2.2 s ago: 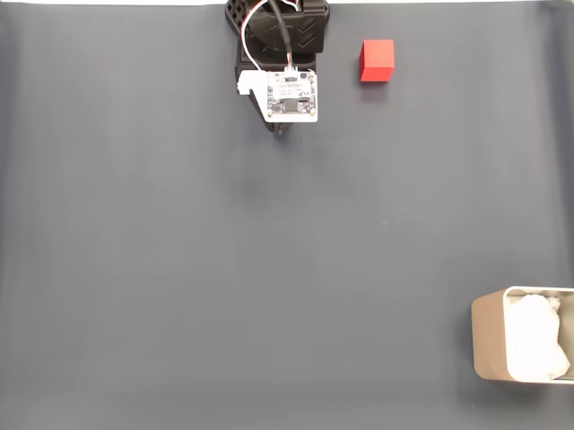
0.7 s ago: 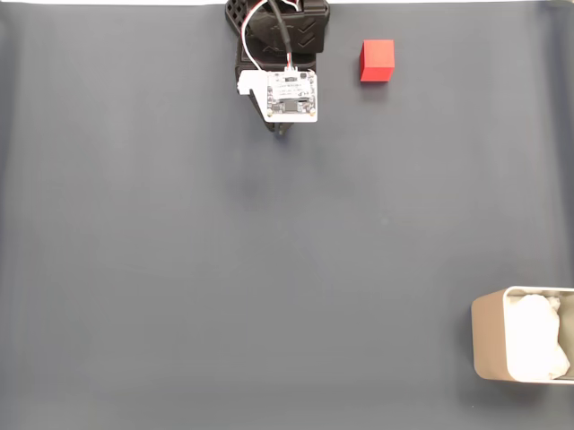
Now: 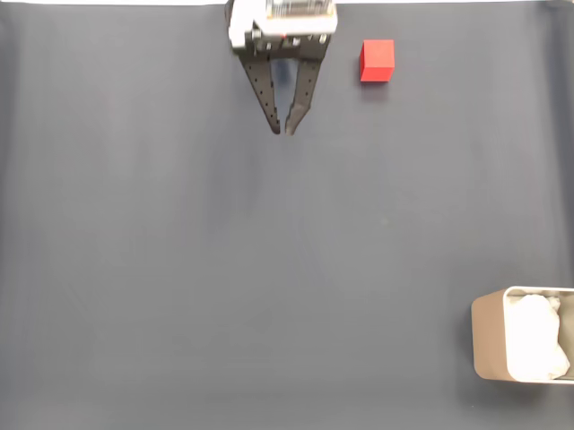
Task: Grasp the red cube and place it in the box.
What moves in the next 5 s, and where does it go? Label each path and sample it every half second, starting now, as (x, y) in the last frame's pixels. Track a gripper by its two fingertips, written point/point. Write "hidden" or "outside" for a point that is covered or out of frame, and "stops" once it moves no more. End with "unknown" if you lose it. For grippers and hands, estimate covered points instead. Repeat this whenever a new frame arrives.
black robot gripper: (277, 133)/(289, 134) (280, 133)/(294, 135) (316, 135)/(329, 135) (352, 136)/(365, 134) (390, 124)/(401, 120) (430, 92)/(440, 85) (448, 55)/(456, 46) (460, 17)/(467, 7) outside outside outside

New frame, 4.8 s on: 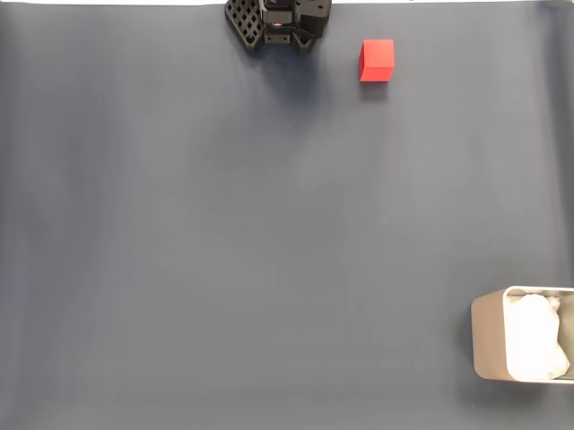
black robot gripper: outside (401, 4)/(404, 0) (396, 32)/(398, 0) (395, 50)/(396, 3) (393, 65)/(393, 7) (389, 74)/(389, 17) (385, 83)/(385, 28) (380, 85)/(380, 32) (379, 85)/(379, 34) (379, 85)/(378, 35) (378, 84)/(378, 41)

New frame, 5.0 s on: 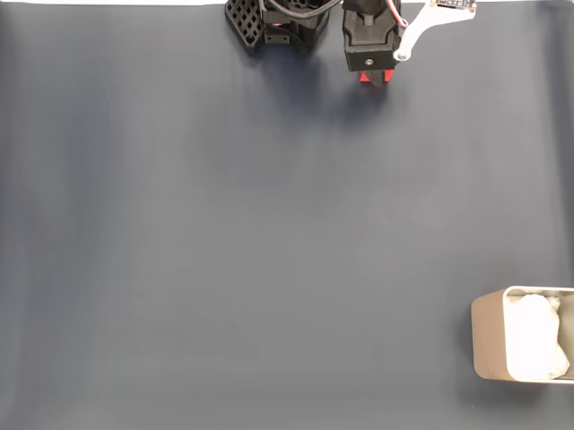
red cube: (377, 61) (375, 67) (380, 66) (403, 67) (435, 89) (464, 133) (495, 194) (519, 261) (535, 293) (549, 321) (555, 329)
black robot gripper: (378, 84)/(378, 41) (378, 85)/(378, 56) (383, 85)/(384, 54) (405, 87)/(408, 54) (433, 110)/(442, 76) (458, 154)/(475, 120) (484, 217)/(509, 183) (503, 283)/(534, 249) (518, 316)/(550, 281) (533, 343)/(565, 308) (540, 352)/(571, 317)

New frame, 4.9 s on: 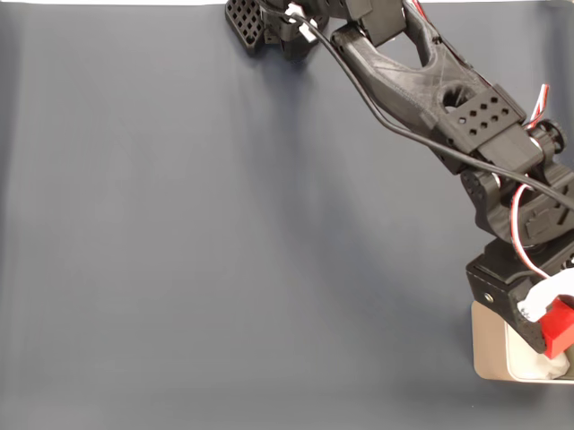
red cube: (555, 329) (554, 332) (545, 335) (536, 338) (526, 341) stops
black robot gripper: (540, 351)/(571, 316) (539, 355)/(570, 320) (544, 356)/(571, 314) (548, 358)/(572, 309) (552, 359)/(572, 304) (552, 359)/(572, 304) (547, 361)/(572, 313) (505, 352)/(539, 330) (392, 269)/(415, 258) (280, 185)/(291, 185) (278, 161)/(289, 161)

